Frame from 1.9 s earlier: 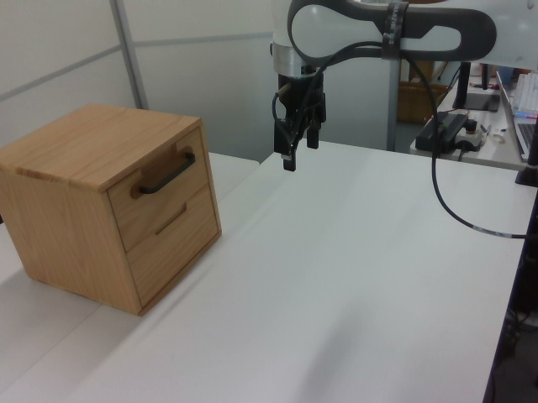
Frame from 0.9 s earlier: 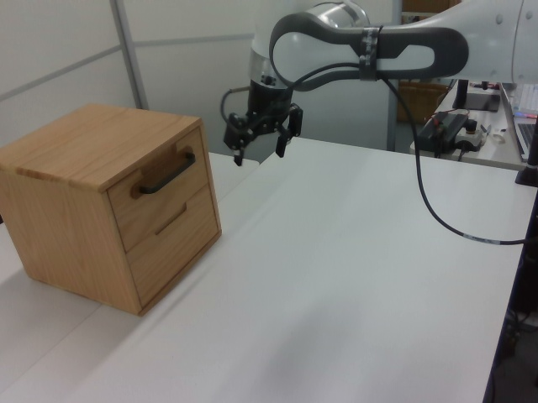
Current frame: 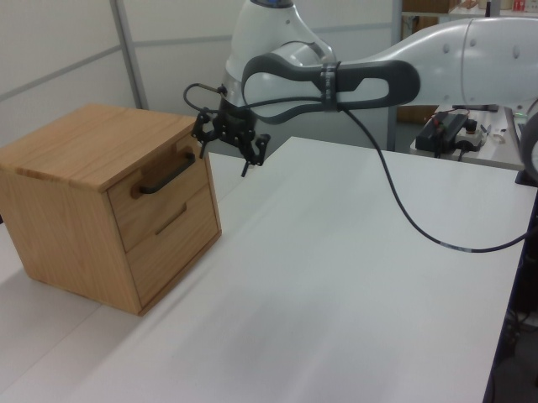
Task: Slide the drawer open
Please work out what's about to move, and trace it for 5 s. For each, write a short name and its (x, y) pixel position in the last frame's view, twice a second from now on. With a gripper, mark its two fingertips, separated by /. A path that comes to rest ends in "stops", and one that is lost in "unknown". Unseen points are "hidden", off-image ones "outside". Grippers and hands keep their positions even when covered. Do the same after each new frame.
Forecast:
wooden drawer with black handle: (120, 178) (120, 178) (120, 178) (120, 178) (123, 179) (133, 181) (153, 186) (171, 190) (191, 195) (200, 197) (206, 198)
gripper: (243, 173)/(205, 156) (213, 178)/(178, 159) (203, 186)/(174, 170) (188, 186)/(169, 176) (181, 183)/(175, 180) (193, 186)/(187, 182) (216, 190)/(210, 187) (239, 196)/(232, 193) (261, 201)/(254, 199) (275, 204)/(268, 201) (280, 203)/(269, 199)

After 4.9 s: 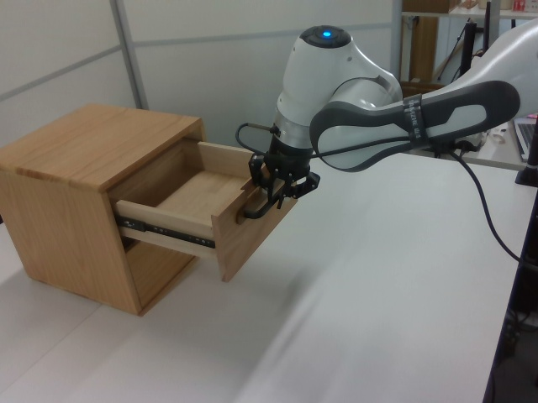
gripper: (279, 204)/(271, 201) (290, 200)/(259, 192) (308, 202)/(265, 205) (321, 190)/(294, 213) (332, 186)/(316, 213) (332, 186)/(317, 214) (325, 179)/(310, 207) (317, 171)/(302, 198) (316, 172)/(300, 198) (313, 166)/(297, 192) (313, 166)/(297, 193)

